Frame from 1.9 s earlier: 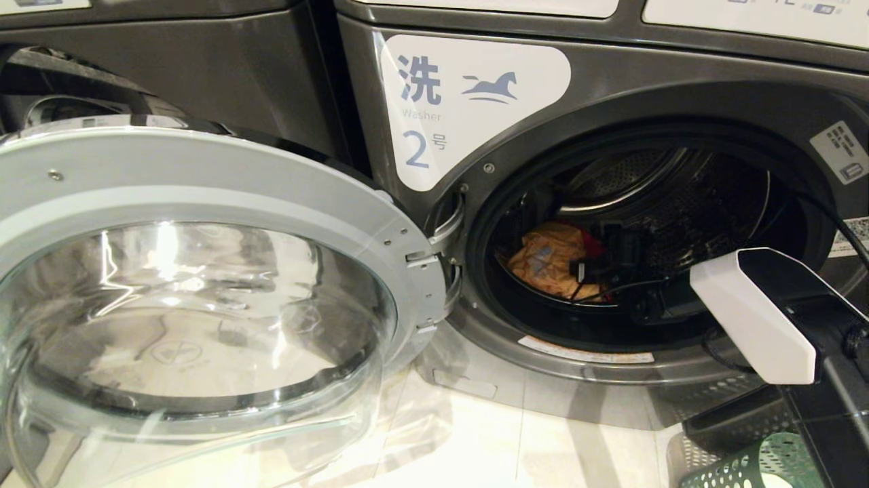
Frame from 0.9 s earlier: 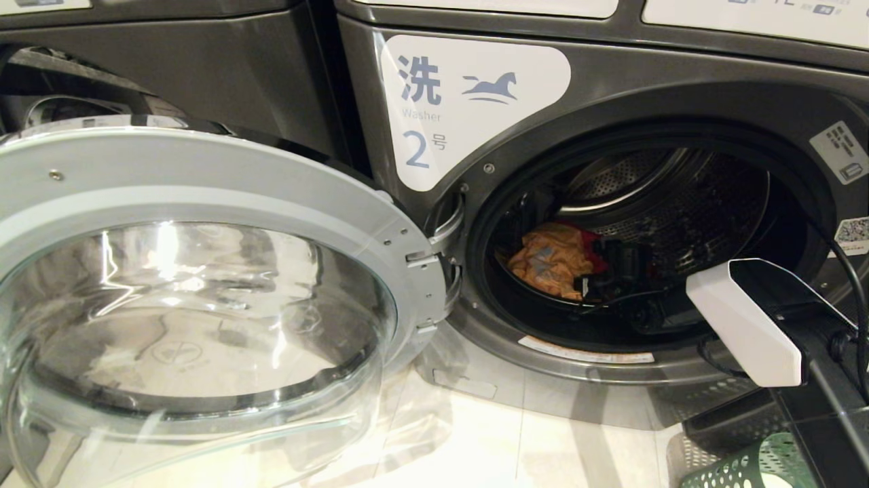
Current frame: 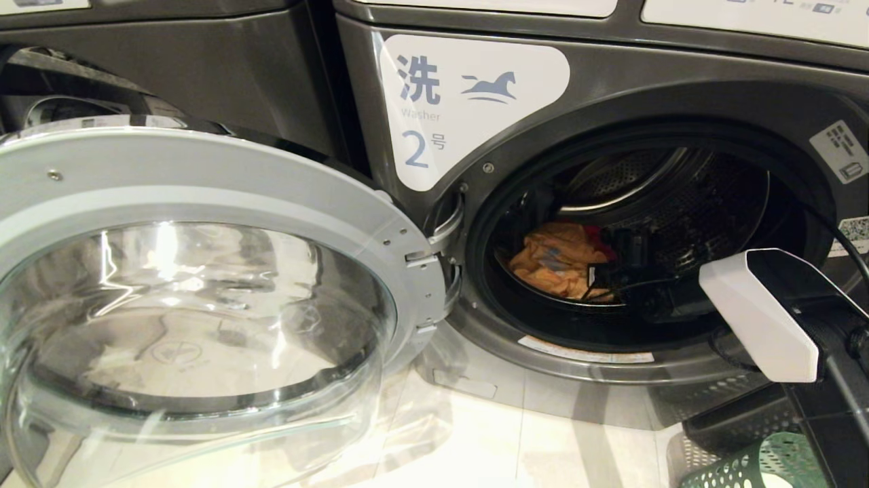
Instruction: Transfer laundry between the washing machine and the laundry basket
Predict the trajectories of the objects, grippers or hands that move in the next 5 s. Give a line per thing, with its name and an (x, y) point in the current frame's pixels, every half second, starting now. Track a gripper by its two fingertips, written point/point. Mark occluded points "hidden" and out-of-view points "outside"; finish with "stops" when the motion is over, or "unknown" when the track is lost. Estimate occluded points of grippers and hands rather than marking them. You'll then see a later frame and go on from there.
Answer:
yellow shirt: (561, 263) (575, 279) (589, 295) (684, 336) (753, 392) (774, 430) (787, 430) (792, 417) (781, 413) (780, 426) (774, 407)
red garment: (599, 251) (614, 263) (629, 276) (707, 279) (737, 317) (747, 365) (766, 395) (774, 418) (740, 441) (707, 426) (720, 413)
round glass washer door: (190, 301) (190, 301) (190, 301) (190, 301) (190, 301) (190, 301) (190, 301) (177, 310) (109, 352) (61, 400) (65, 396)
right gripper: (581, 266)/(587, 258) (594, 274)/(599, 265) (606, 281)/(611, 273) (711, 289)/(717, 280) outside outside outside outside outside outside outside

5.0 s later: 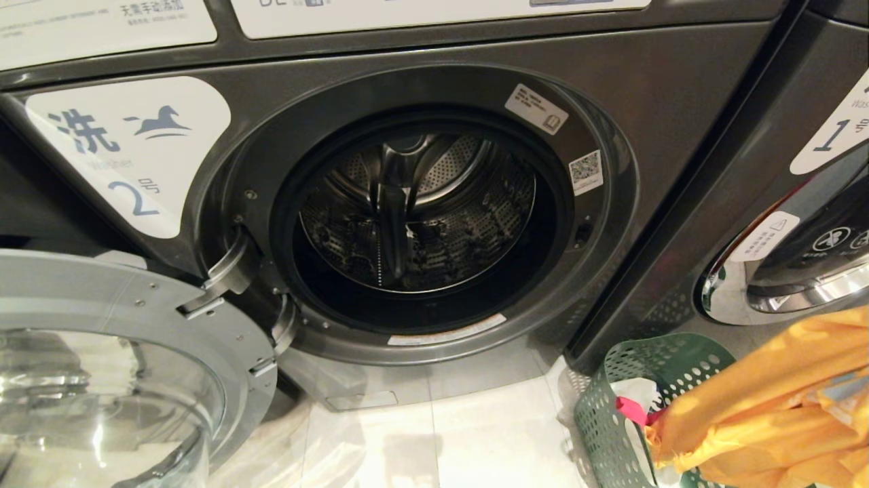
yellow shirt: (774, 407) (768, 407) (713, 424) (640, 422) (635, 422) (635, 422) (635, 422) (635, 422) (635, 423) (632, 432) (629, 445)
red garment: (720, 413) (790, 382) (801, 427) (689, 446) (682, 447) (682, 447) (682, 447) (682, 447) (681, 448) (676, 453) (670, 461)
round glass washer door: (65, 396) (65, 396) (65, 396) (65, 396) (65, 396) (65, 396) (65, 396) (65, 396) (69, 394) (79, 391) (93, 387)
right gripper: outside (821, 339)/(827, 331) (801, 355)/(823, 323) (823, 368)/(847, 338) outside outside outside outside outside outside outside

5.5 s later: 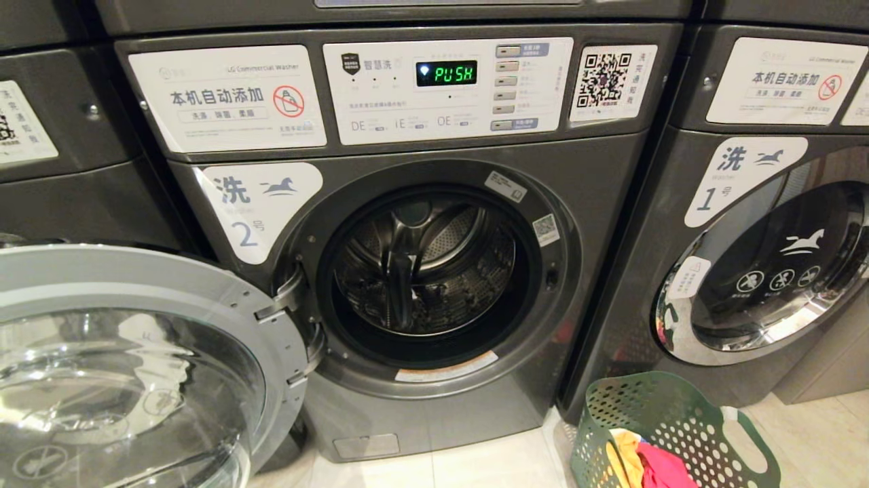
yellow shirt: (626, 458) (619, 444) (611, 430) (602, 405) (599, 394) (599, 394) (599, 396) (600, 397) stops
red garment: (663, 469) (659, 462) (655, 454) (648, 433) (645, 423) (645, 424) (646, 425) (647, 427) stops
round glass washer door: (109, 384) (122, 367) (135, 350) (145, 333) (152, 323) (152, 323) (150, 323) (148, 324) stops
left gripper: outside outside outside outside outside outside outside (19, 53)/(4, 62) (68, 163)/(38, 180) (87, 214)/(54, 233) (57, 163)/(29, 180)

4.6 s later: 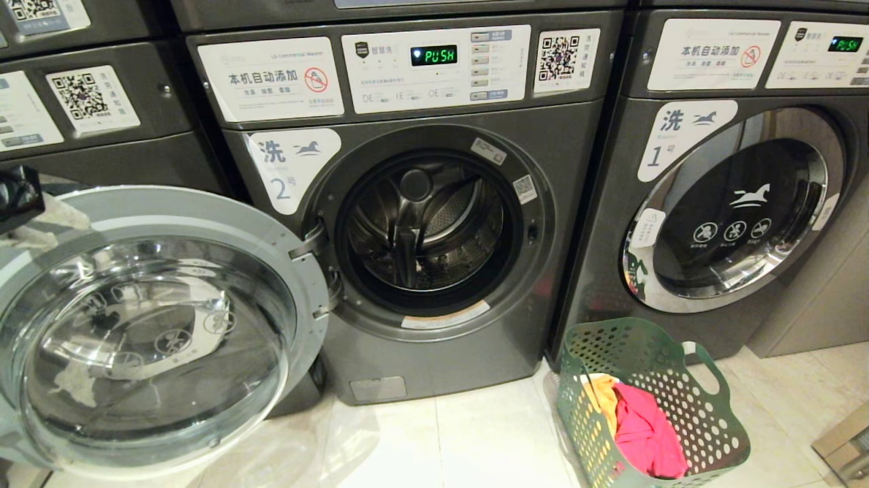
round glass washer door: (145, 327) (145, 329) (147, 333) (175, 359) (283, 368) (401, 334) (444, 283) (445, 263) stops
left gripper: (90, 221)/(57, 241) (49, 148)/(21, 165) (87, 184)/(57, 199) (92, 212)/(58, 231) (90, 228)/(54, 251) (84, 222)/(49, 245) (52, 255)/(24, 274) (20, 306)/(3, 320) outside outside outside
right gripper: outside outside outside outside outside outside outside outside (615, 278)/(620, 273) (584, 279)/(588, 274) (569, 266)/(573, 261)

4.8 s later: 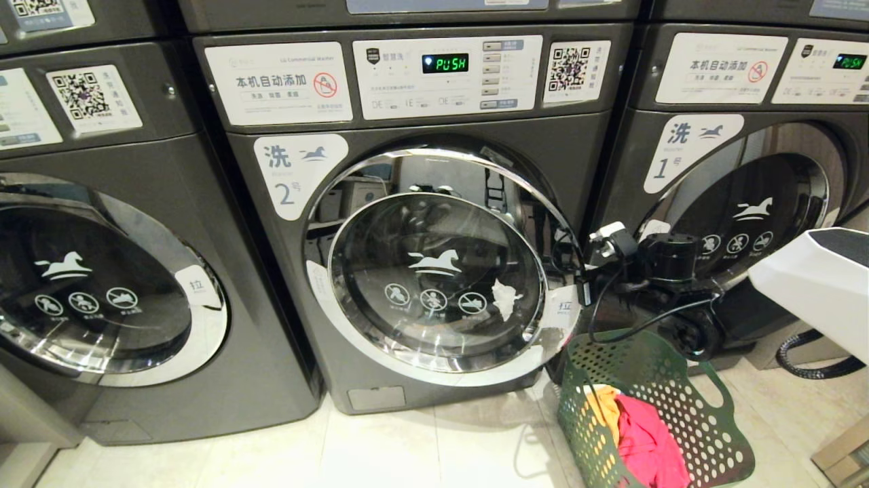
round glass washer door: (443, 266) (443, 259) (445, 261) (442, 294) (408, 338) (353, 366) (357, 364) (393, 350) (438, 268) (441, 246) (443, 251)
left gripper: outside outside outside outside outside (122, 366)/(153, 396) (196, 319)/(219, 346) (308, 250)/(316, 272) (420, 214)/(424, 225) (403, 180)/(405, 189) (207, 185)/(245, 201)
right gripper: (570, 278)/(574, 272) (567, 249)/(572, 244) (578, 250)/(583, 244) (594, 237)/(599, 231) (600, 219)/(607, 212) (628, 217)/(635, 210) (648, 214)/(656, 206) (660, 209)/(668, 200) (681, 192)/(691, 183) (647, 217)/(655, 210) (577, 257)/(584, 243)

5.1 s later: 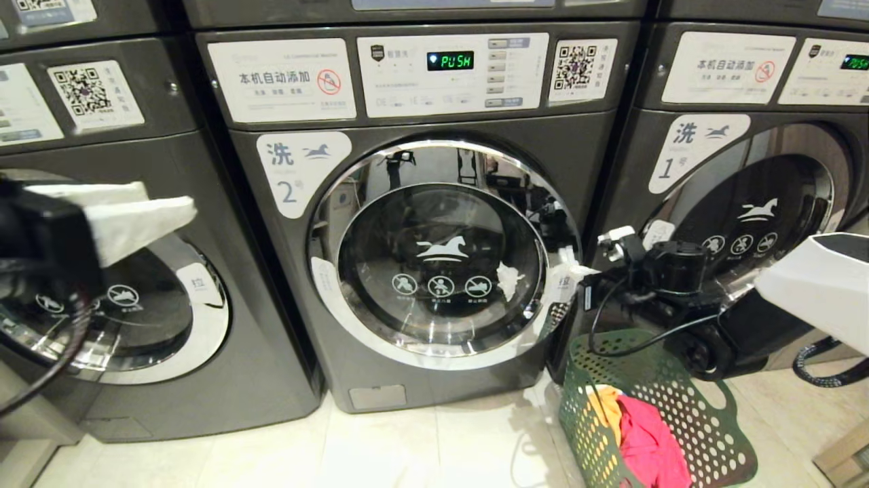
left gripper: (144, 188)/(194, 207) (34, 253)/(90, 276) outside outside outside outside outside outside outside outside outside
right gripper: (557, 268)/(563, 252) (550, 276)/(556, 260) (539, 252)/(543, 236) (530, 238)/(533, 223) (545, 249)/(550, 240) (639, 351)/(647, 344) outside outside outside outside outside

